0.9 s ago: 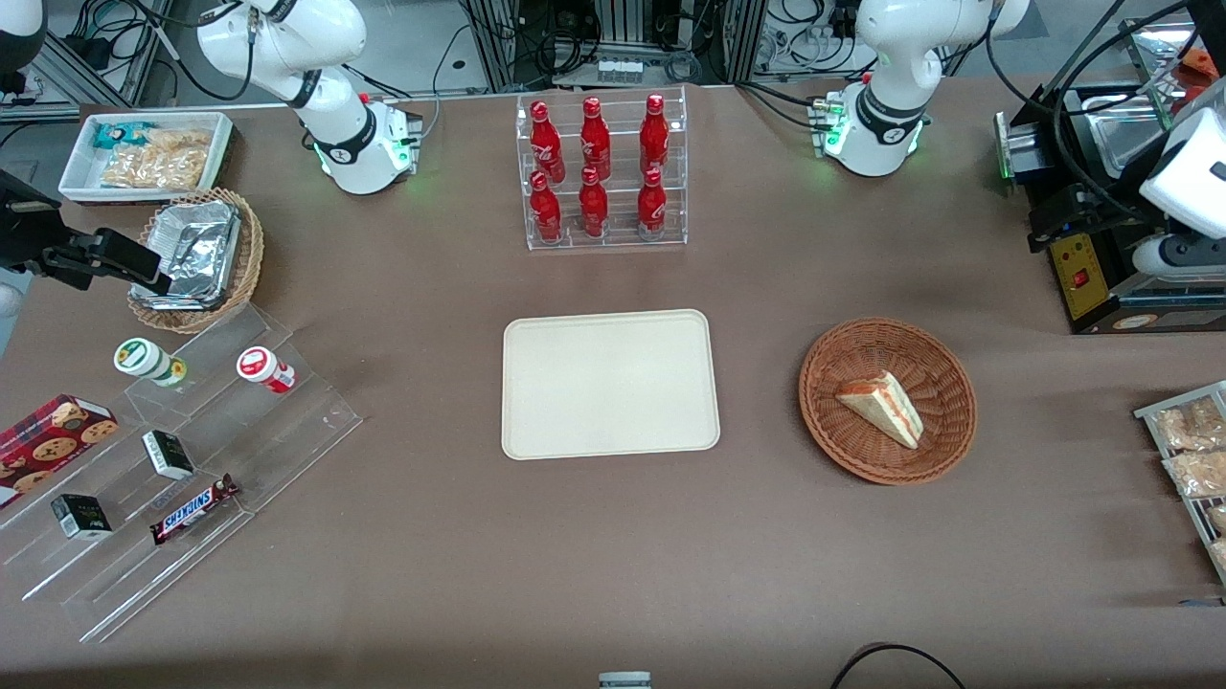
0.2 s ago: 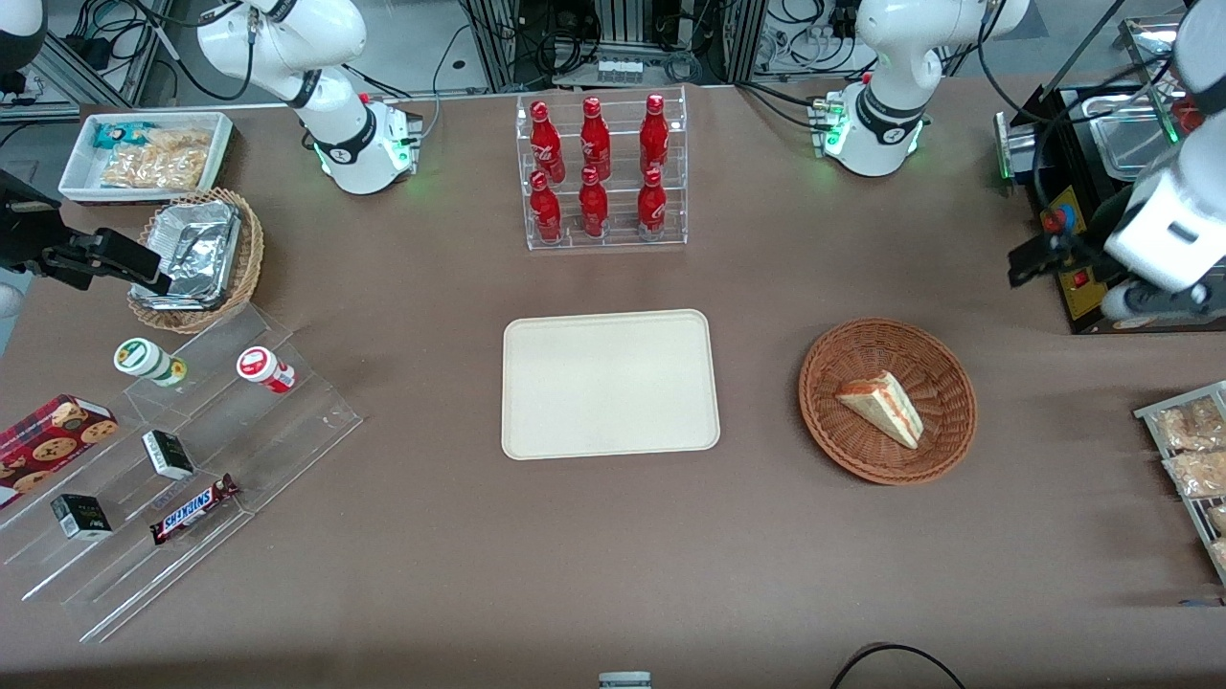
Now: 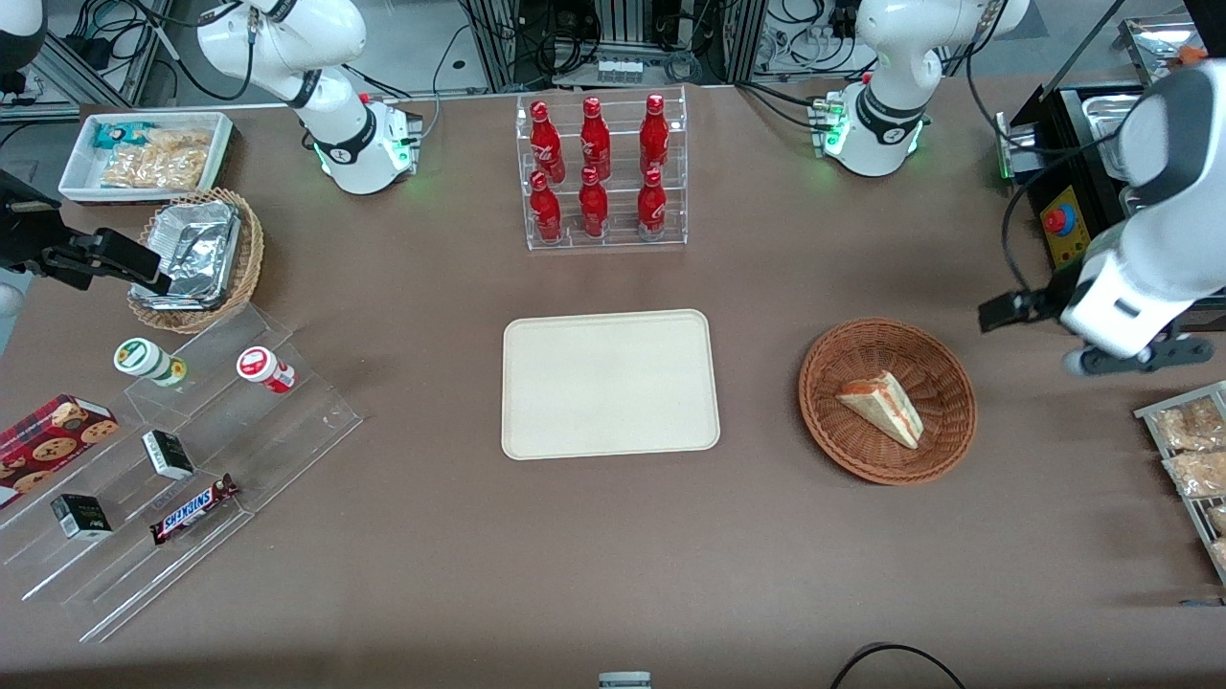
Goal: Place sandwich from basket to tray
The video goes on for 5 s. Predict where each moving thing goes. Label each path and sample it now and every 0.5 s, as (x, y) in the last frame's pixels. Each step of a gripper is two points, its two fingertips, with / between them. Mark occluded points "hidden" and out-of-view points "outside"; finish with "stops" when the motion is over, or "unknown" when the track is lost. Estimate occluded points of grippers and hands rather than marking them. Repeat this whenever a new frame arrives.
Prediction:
triangular sandwich: (883, 408) (883, 408) (883, 408) (883, 408) (884, 409) (872, 410) (820, 402) (767, 394) (683, 392) (631, 394) (615, 390)
gripper: (986, 325)/(1054, 315) (921, 377)/(966, 345) (881, 386)/(915, 350) (865, 395)/(897, 360) (861, 402)/(887, 373) (875, 403)/(883, 395) (890, 377)/(900, 368) (758, 350)/(770, 345) (662, 355)/(675, 352) (622, 359)/(634, 358) (605, 360)/(618, 359)

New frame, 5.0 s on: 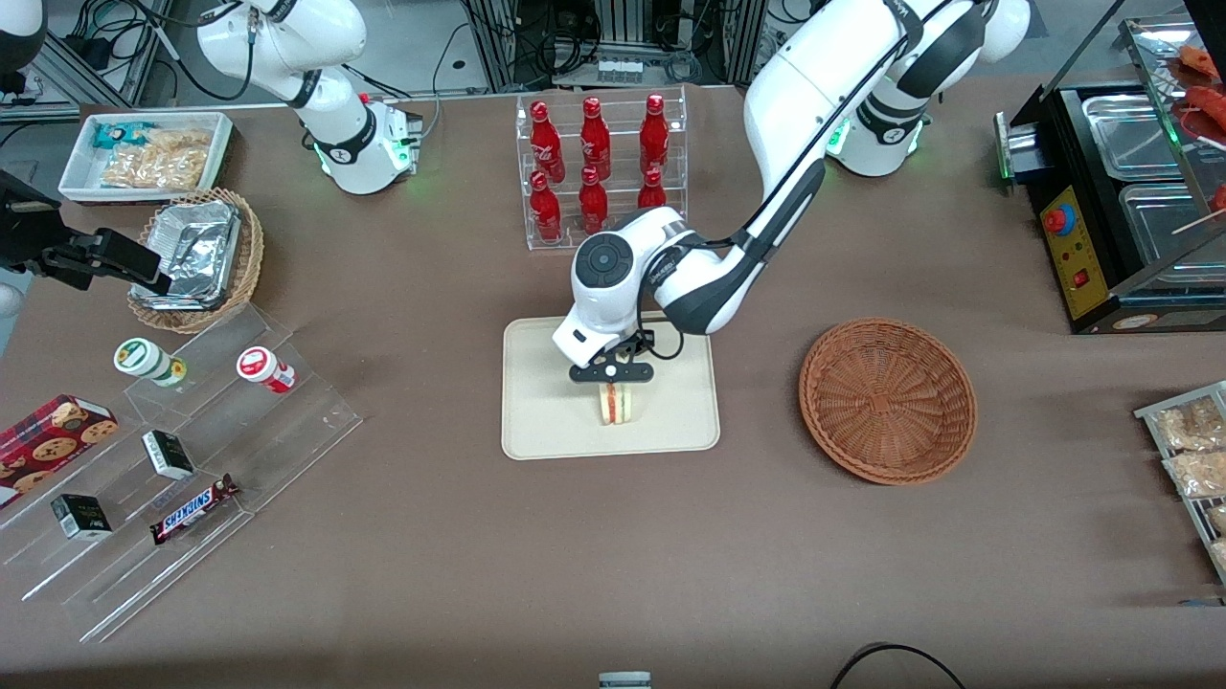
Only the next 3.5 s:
gripper: (607, 359)/(620, 359) (591, 360)/(627, 360) (597, 358)/(652, 351) (747, 346)/(806, 322) (877, 316)/(942, 292) (1008, 270)/(1084, 253) (1034, 280)/(1112, 265) (1043, 273)/(1124, 264)

